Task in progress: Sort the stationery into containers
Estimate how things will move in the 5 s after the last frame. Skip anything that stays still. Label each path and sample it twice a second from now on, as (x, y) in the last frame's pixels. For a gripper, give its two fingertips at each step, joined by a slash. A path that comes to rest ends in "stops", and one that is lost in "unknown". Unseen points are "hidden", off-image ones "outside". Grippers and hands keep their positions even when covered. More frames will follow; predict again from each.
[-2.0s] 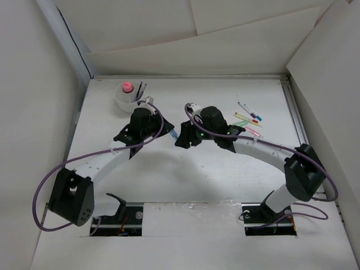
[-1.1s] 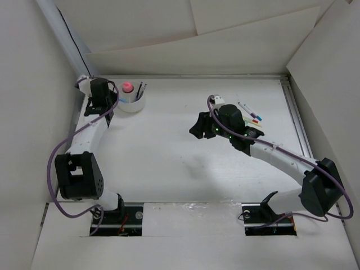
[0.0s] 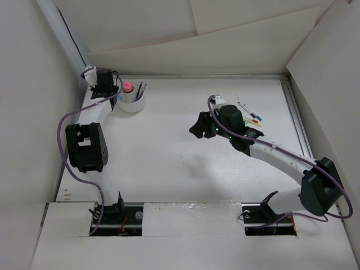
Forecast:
orange highlighter: hidden hidden hidden (249, 146) (249, 146) (248, 146) (247, 145) (244, 144) (231, 142) (206, 138) (190, 137)
robot's left gripper: (108, 91)/(110, 89) (112, 90)/(115, 87) (112, 89)/(115, 86) (160, 95)/(162, 93) (175, 113)/(178, 112) (177, 113)/(180, 112) (177, 113)/(180, 112) (177, 113)/(180, 112) (184, 116)/(188, 115) (187, 127)/(193, 126) (181, 131)/(188, 129)
robot's right gripper: (189, 130)/(197, 128) (194, 129)/(202, 127) (203, 125)/(206, 125) (240, 131)/(249, 136) (252, 142)/(259, 148) (246, 143)/(254, 148) (242, 143)/(250, 147) (244, 145)/(248, 146) (229, 140)/(233, 141) (203, 142)/(206, 142) (187, 140)/(190, 139)

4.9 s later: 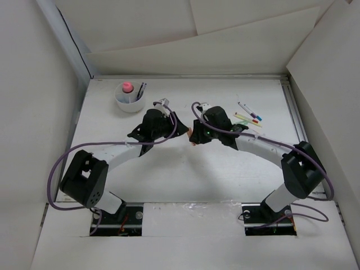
orange highlighter: (191, 137) (185, 138) (166, 118) (143, 101) (124, 96) (121, 96) hidden hidden hidden (120, 98) (120, 98)
robot's left gripper: (182, 130)/(188, 129) (184, 130)/(186, 130) (178, 118)/(180, 117) (129, 93)/(131, 91) (106, 87)/(108, 84) (109, 92)/(111, 90) (112, 91)/(115, 89) (112, 90)/(115, 87) (112, 87)/(115, 84) (160, 95)/(163, 93) (171, 114)/(174, 112)
robot's right gripper: (190, 140)/(193, 139) (184, 141)/(187, 140) (184, 139)/(190, 136) (191, 135)/(198, 132) (192, 134)/(200, 132) (193, 134)/(201, 132) (193, 133)/(201, 131) (193, 134)/(201, 131) (202, 129)/(202, 129) (232, 120)/(240, 123) (233, 119)/(245, 124)

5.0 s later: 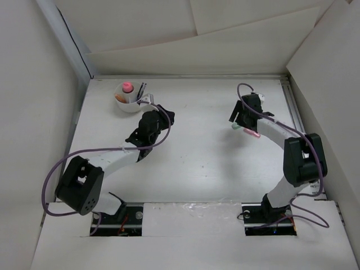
green highlighter: (240, 124) (240, 124) (239, 124) hidden hidden hidden hidden (196, 135) (192, 137) (189, 142) (188, 145)
robot's left gripper: (170, 114)/(173, 113) (171, 119)/(174, 118) (171, 116)/(174, 115) (169, 114)/(172, 113) (168, 115)/(171, 114) (167, 117)/(171, 116) (169, 122)/(173, 121) (174, 132)/(180, 131) (180, 134)/(186, 132) (185, 133)/(190, 131) (182, 131)/(186, 130)
robot's right gripper: (233, 119)/(246, 124) (234, 121)/(241, 124) (235, 121)/(242, 124) (234, 124)/(242, 127) (233, 125)/(236, 126) (231, 127)/(235, 128) (223, 135)/(227, 135) (200, 141)/(204, 141) (192, 145)/(195, 144) (191, 147)/(191, 147) (189, 147)/(194, 145)

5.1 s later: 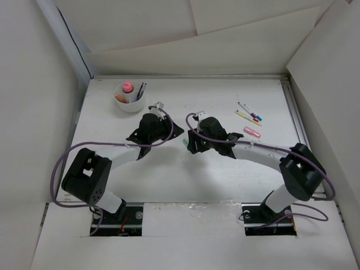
green highlighter: (188, 145) (187, 145) (187, 138) (183, 139) (183, 142) (182, 142) (178, 134) (163, 103) (126, 94) (118, 94) (121, 96)
robot's left gripper: (179, 131)/(183, 130) (170, 127)/(174, 125) (170, 136)/(176, 132) (174, 135)/(180, 133) (177, 135)/(180, 133) (179, 134)/(180, 133) (178, 130)/(180, 129) (159, 99)/(161, 97) (108, 88)/(110, 86) (106, 91)/(108, 88) (111, 90)/(113, 88)
robot's right gripper: (188, 148)/(196, 145) (189, 150)/(194, 148) (189, 143)/(192, 142) (184, 144)/(188, 143) (183, 146)/(186, 144) (183, 146)/(186, 144) (180, 144)/(190, 139) (193, 126)/(206, 122) (207, 123)/(220, 122) (205, 124)/(218, 123) (203, 126)/(216, 125)

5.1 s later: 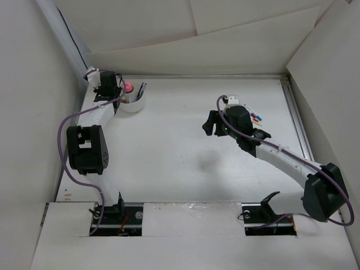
pink highlighter: hidden hidden hidden (252, 132) (252, 132) (251, 132) (247, 134) (242, 136) (244, 136) (245, 136) (231, 134)
robot's left gripper: (111, 91)/(113, 89) (113, 90)/(117, 85) (119, 77)/(122, 74) (172, 111)/(175, 110) (171, 116)/(174, 115) (171, 116)/(175, 116) (171, 116)/(174, 115) (170, 115)/(173, 115) (170, 115)/(173, 114) (171, 116)/(175, 115) (181, 123)/(186, 122)
robot's right gripper: (203, 126)/(216, 124) (203, 126)/(215, 124) (229, 119)/(229, 119) (252, 122)/(267, 131) (250, 126)/(263, 134) (249, 127)/(257, 133) (241, 128)/(251, 135) (239, 135)/(246, 138) (243, 137)/(247, 138) (244, 137)/(247, 138) (224, 126)/(227, 126)

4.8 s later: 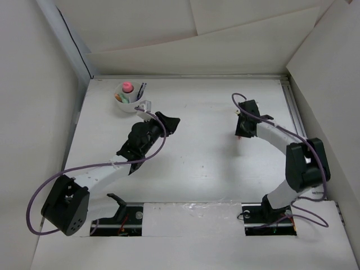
pink highlighter: (240, 133) (223, 135) (206, 138) (195, 139) (192, 135) (174, 113) (144, 94) hidden hidden hidden hidden
robot's left gripper: (174, 119)/(179, 118) (186, 125)/(192, 125) (191, 131)/(196, 130) (193, 130)/(196, 129) (189, 126)/(192, 126) (171, 106)/(173, 105) (132, 88)/(134, 85) (113, 84)/(115, 81) (113, 88)/(116, 86) (117, 94)/(119, 92) (115, 94)/(123, 87)
robot's right gripper: (239, 134)/(242, 135) (210, 133)/(213, 132) (197, 141)/(199, 140) (195, 141)/(197, 140) (194, 138)/(201, 135) (206, 126)/(214, 125) (211, 127)/(220, 127) (212, 126)/(220, 125) (212, 127)/(220, 126) (213, 126)/(221, 125) (216, 122)/(230, 122)

